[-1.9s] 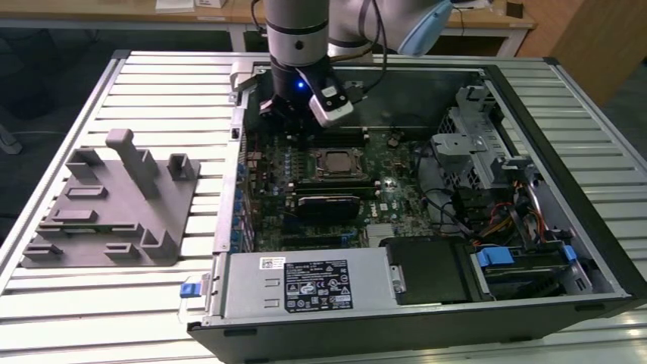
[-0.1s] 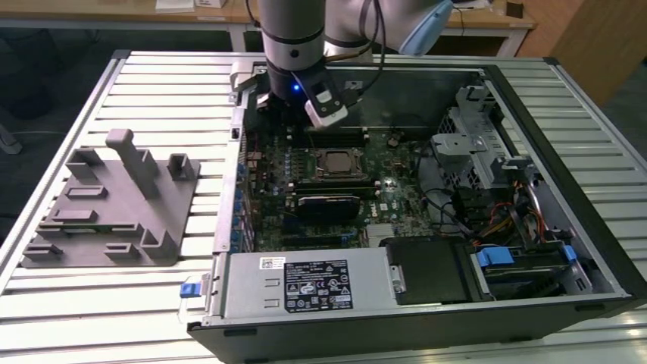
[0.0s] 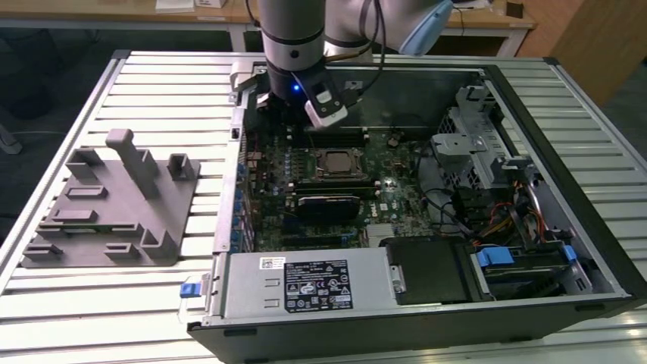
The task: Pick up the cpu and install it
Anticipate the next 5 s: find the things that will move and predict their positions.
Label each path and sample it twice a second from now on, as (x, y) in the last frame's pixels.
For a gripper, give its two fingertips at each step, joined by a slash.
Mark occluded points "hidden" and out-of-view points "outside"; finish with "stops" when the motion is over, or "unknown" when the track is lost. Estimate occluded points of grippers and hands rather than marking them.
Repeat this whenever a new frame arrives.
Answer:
metal CPU socket lever: (308, 135) (308, 135) (309, 135) (309, 135) (315, 137) (320, 138) (326, 139) (332, 140) stops
gripper: (299, 134)/(299, 134) (299, 133)/(299, 133) (299, 132)/(299, 132) (299, 132)/(299, 132) (302, 132)/(301, 132) (307, 132)/(307, 132) (313, 132)/(313, 132) (317, 132)/(317, 132) (318, 132)/(317, 132) (321, 133)/(320, 133) (323, 134)/(323, 134)

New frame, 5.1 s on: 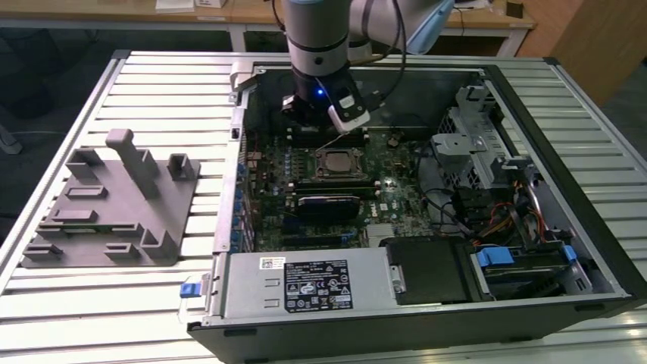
gripper: (324, 135)/(323, 135) (325, 137)/(324, 137) (327, 138)/(326, 138) (331, 139)/(331, 139) (336, 139)/(336, 139) stops

